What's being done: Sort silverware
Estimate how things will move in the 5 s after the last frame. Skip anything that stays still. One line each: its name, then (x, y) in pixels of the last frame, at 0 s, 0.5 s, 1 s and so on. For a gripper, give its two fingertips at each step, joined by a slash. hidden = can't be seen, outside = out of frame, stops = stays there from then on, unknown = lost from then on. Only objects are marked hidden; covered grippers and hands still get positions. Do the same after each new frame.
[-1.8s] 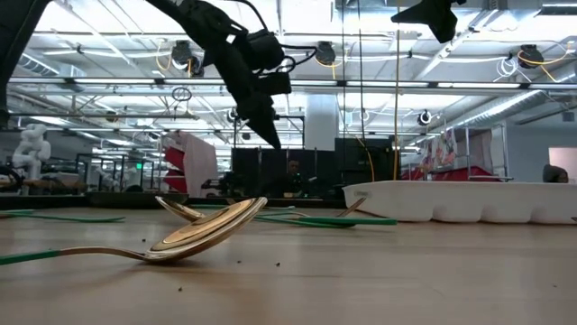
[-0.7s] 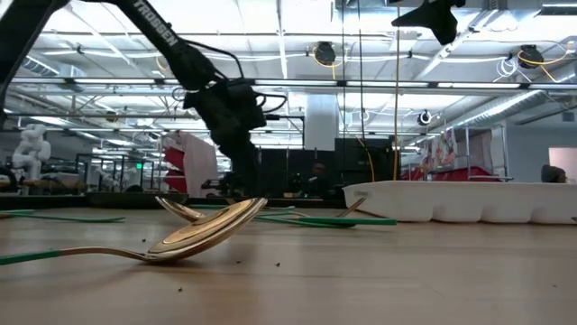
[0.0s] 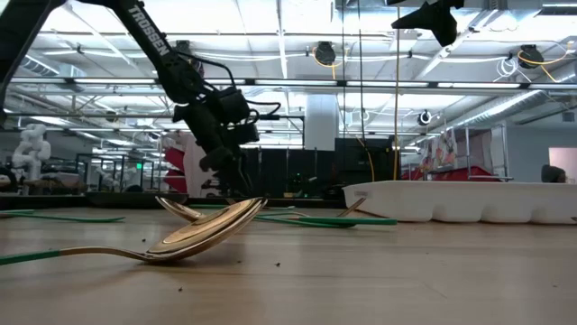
robot's left gripper: (252, 196)/(248, 197) (246, 211)/(243, 214) (235, 217)/(235, 217) (237, 215)/(237, 215) (245, 208)/(245, 208) (246, 208)/(246, 208) (248, 207)/(248, 207) (250, 206)/(250, 206) (252, 205)/(252, 205) (255, 203)/(255, 203) (257, 203)/(257, 203)
robot's right gripper: (385, 3)/(389, 25) outside/(385, 15) outside outside/(382, 2) (385, 70)/(394, 80) (306, 135)/(312, 134) (292, 175)/(291, 171) (291, 189)/(292, 185) (284, 201)/(284, 197) (289, 211)/(290, 210) (290, 211)/(290, 210)

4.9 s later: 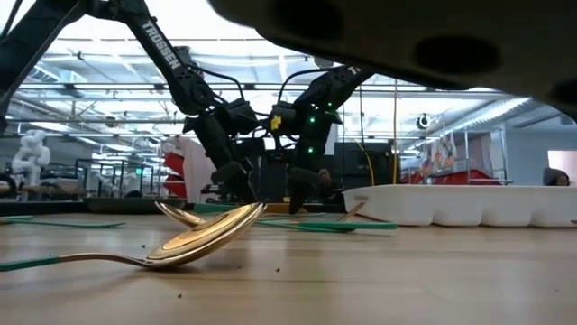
gold knife with green handle: (250, 209) (253, 202) (260, 193) (279, 172) (302, 160) (327, 154) (352, 147) (375, 129) (412, 135) (418, 147) (415, 162)
robot's left gripper: (256, 203)/(256, 203) (260, 200)/(260, 200) (266, 191)/(266, 191) (285, 168)/(285, 168) (308, 140)/(308, 140) (318, 119)/(318, 120) (308, 129)/(308, 130) (307, 130)/(307, 131) (306, 129)/(306, 129) (317, 112)/(317, 111) (322, 71)/(322, 67)
robot's right gripper: (290, 211)/(291, 210) (289, 201)/(289, 201) (293, 188)/(293, 188) (309, 163)/(309, 163) (331, 132)/(331, 132) (343, 128)/(343, 128) (367, 113)/(367, 113) (395, 78)/(395, 78) (430, 96)/(430, 96) (421, 126)/(421, 126) (420, 151)/(420, 151)

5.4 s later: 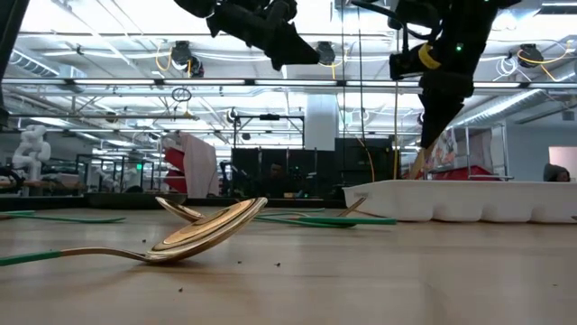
robot's left gripper: (319, 61)/(320, 58) (319, 62)/(319, 59) (304, 32)/(302, 26) (257, 157)/(260, 154) (227, 175)/(237, 169) (228, 194)/(243, 187) (231, 198)/(246, 190) (221, 153)/(231, 143) (104, 155)/(79, 147) (106, 173)/(89, 169) (120, 108)/(142, 88)
robot's right gripper: (426, 158)/(426, 158) (438, 168)/(439, 166) (407, 96)/(412, 100) (454, 76)/(459, 80) (466, 81)/(469, 85) (471, 76)/(473, 81) (476, 77)/(478, 81) (479, 77)/(480, 82) (476, 75)/(477, 80) (473, 73)/(475, 79) (433, 73)/(435, 79)

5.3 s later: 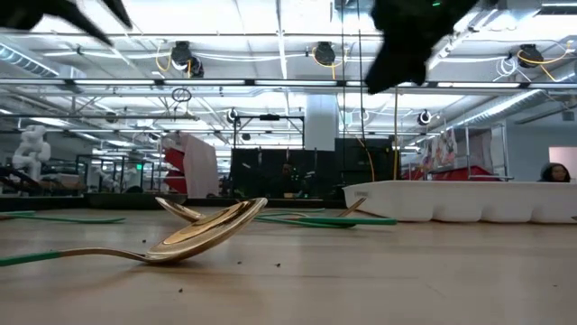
gold spoon with green handle: (5, 214) (5, 214) (5, 214) (5, 214) (40, 217) (72, 217) (74, 217) (76, 217) (96, 202) (121, 184) (208, 91)
gold spoon with green handle: (23, 217) (23, 217) (23, 217) (23, 217) (68, 218) (94, 218) stops
robot's left gripper: (114, 46)/(133, 29) (99, 19)/(104, 6) outside/(2, 165) outside (17, 226)/(48, 224) (63, 211)/(94, 206) (78, 211)/(109, 205) (65, 243)/(87, 241) (84, 221)/(90, 221) (128, 186)/(133, 184) (212, 95)/(215, 92)
robot's right gripper: (356, 84)/(360, 93) (234, 90)/(244, 100) (332, 39)/(335, 48) outside outside outside outside outside outside outside outside/(463, 0)

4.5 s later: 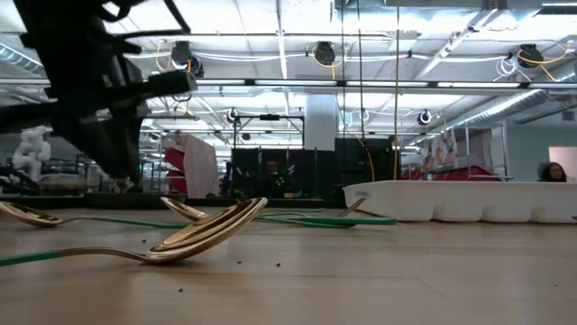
gold spoon with green handle: (121, 184) (208, 91) (290, 78) (358, 87) (408, 114) (420, 140) (423, 159) hidden hidden hidden hidden
robot's left gripper: (128, 186)/(133, 184) (212, 95)/(215, 92) (300, 89)/(302, 86) (356, 97)/(357, 94) (404, 111)/(406, 108) (406, 150)/(408, 147) (409, 165)/(411, 163) (414, 189)/(417, 186) (414, 194)/(421, 186) (423, 193)/(432, 182) (396, 59)/(405, 47)
robot's right gripper: outside outside/(463, 0) outside (467, 11)/(469, 17) (456, 26)/(460, 32) (458, 25)/(462, 30) (458, 24)/(462, 29) (457, 23)/(461, 29) (457, 23)/(461, 29) (457, 23)/(461, 29) (458, 15)/(461, 21)

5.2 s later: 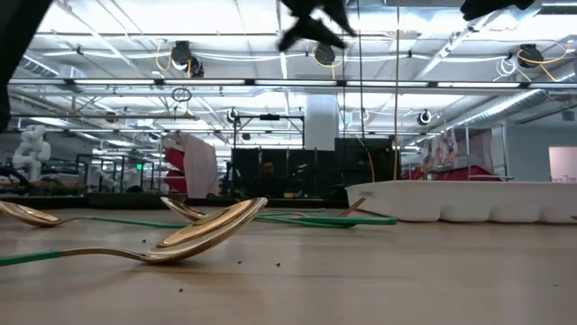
gold knife with green handle: (574, 218) (574, 218) (574, 218) (574, 218) (574, 218) (574, 218) (574, 218) (573, 217) (567, 153) (517, 95) (470, 79)
robot's left gripper: (345, 47)/(354, 36) outside outside outside outside outside outside outside outside outside outside
robot's right gripper: (460, 14)/(463, 20) (472, 21)/(471, 32) outside outside outside outside outside outside outside (503, 83)/(503, 83) (420, 65)/(420, 65)

